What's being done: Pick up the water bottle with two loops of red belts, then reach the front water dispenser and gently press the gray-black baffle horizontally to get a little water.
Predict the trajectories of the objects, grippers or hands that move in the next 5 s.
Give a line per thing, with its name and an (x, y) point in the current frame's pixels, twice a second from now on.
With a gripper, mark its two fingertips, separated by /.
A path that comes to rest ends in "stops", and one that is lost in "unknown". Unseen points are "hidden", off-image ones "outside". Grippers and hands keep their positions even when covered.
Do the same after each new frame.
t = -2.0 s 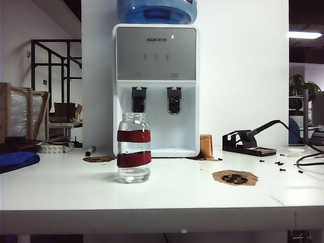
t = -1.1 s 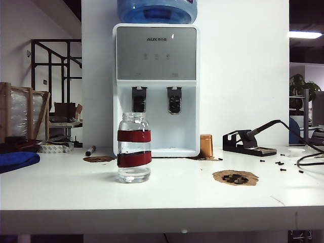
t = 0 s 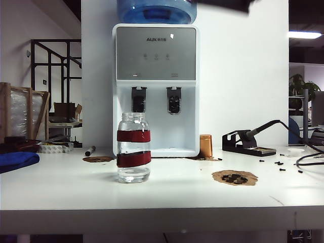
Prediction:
clear bottle with red bands: (134, 148) (134, 148) (134, 148) (134, 148) (134, 148) (134, 148) (133, 147) (132, 147) (124, 147) stops
robot's right gripper: outside/(193, 0) (173, 72)/(202, 84) (162, 107)/(195, 112) (147, 135)/(179, 138) (127, 135)/(158, 139) (120, 140)/(151, 144) (117, 143)/(147, 147) (118, 143)/(148, 147) (116, 136)/(140, 139) (113, 145)/(143, 149) (106, 145)/(137, 150)

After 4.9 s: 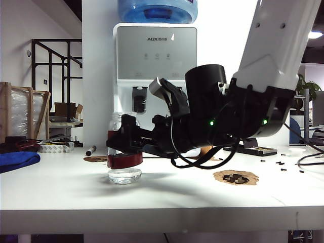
clear bottle with red bands: (125, 149) (119, 149) (121, 147) (121, 146) (153, 132) (175, 109) (175, 113) (175, 116) (181, 115) (179, 115) (176, 113)
robot's right gripper: (106, 144)/(137, 149) (95, 155)/(128, 158) (101, 149)/(125, 151) (103, 149)/(127, 151) (141, 128)/(166, 126) (164, 111)/(187, 108) (163, 119)/(184, 118) (162, 121)/(182, 119) (171, 120)/(191, 119) (168, 118)/(187, 117) (165, 116)/(183, 115)

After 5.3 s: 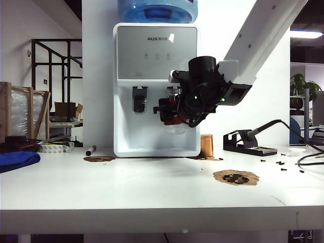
clear bottle with red bands: (175, 111) (176, 111) (173, 111) (174, 115) (163, 120) (144, 127) (137, 143) (134, 149) (135, 148) stops
robot's right gripper: (163, 114)/(182, 113) (165, 115)/(184, 114) (160, 114)/(179, 114) (168, 110)/(189, 111) (150, 121)/(170, 123) (116, 119)/(136, 122) (117, 146)/(139, 146) (116, 154)/(139, 152) (120, 152)/(145, 152) (117, 153)/(143, 152) (121, 149)/(147, 146)

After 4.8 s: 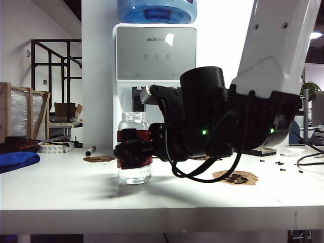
robot's right gripper: (117, 152)/(142, 149) (122, 141)/(148, 141) (122, 149)/(148, 149) (109, 154)/(143, 152) (107, 166)/(143, 163) (113, 161)/(149, 158) (151, 148)/(164, 145) (186, 160)/(188, 159) (252, 106)/(254, 106) (302, 55)/(304, 55) outside

